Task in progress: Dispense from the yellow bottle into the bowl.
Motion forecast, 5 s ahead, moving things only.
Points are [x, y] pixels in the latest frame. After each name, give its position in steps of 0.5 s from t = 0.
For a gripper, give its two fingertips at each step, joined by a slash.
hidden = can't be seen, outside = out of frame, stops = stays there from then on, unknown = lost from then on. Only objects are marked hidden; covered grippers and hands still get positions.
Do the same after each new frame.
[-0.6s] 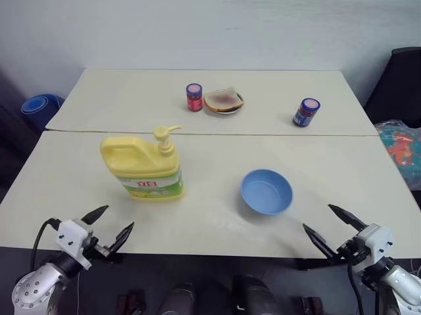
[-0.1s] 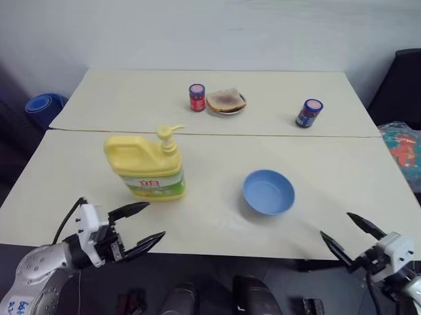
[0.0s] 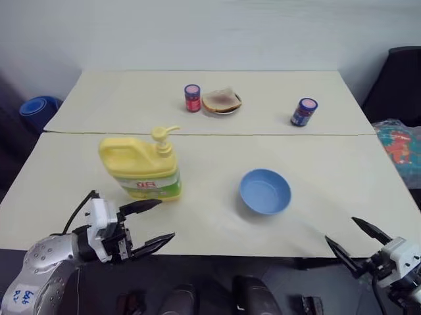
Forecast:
blue bowl: [266, 192] [266, 192] [266, 192] [257, 189] [248, 186] [243, 183] [237, 170] [214, 138] [188, 120] [177, 121] [172, 124]
left gripper: [162, 201]/[176, 233] [155, 202]/[169, 233] [148, 204]/[163, 234] [151, 203]/[167, 233] [154, 201]/[170, 232] [150, 199]/[167, 229] [131, 175]/[147, 200] [111, 92]/[120, 101] [154, 107]/[156, 109] [156, 111]/[158, 114] [154, 114]/[156, 117]
right gripper: [325, 236]/[351, 217] [277, 221]/[295, 204] [237, 206]/[246, 194] [236, 209]/[244, 194] [234, 211]/[243, 194] [232, 205]/[238, 193] [226, 192]/[229, 187] [210, 167]/[212, 160] [187, 149]/[189, 139] [177, 149]/[179, 139] [173, 152]/[175, 141]

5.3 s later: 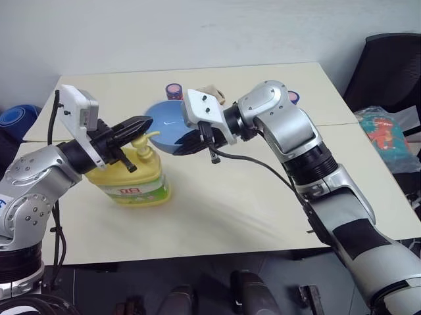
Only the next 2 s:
blue bowl: [172, 127] [171, 127] [226, 127] [257, 152] [281, 172]
left gripper: [151, 117]/[153, 120] [152, 119]/[154, 121] [133, 111]/[136, 114] [142, 159]/[146, 167] [141, 201]/[151, 218]
right gripper: [172, 154]/[174, 143] [172, 155]/[174, 144] [220, 150]/[224, 141] [249, 174]/[252, 159] [275, 193]/[282, 167]

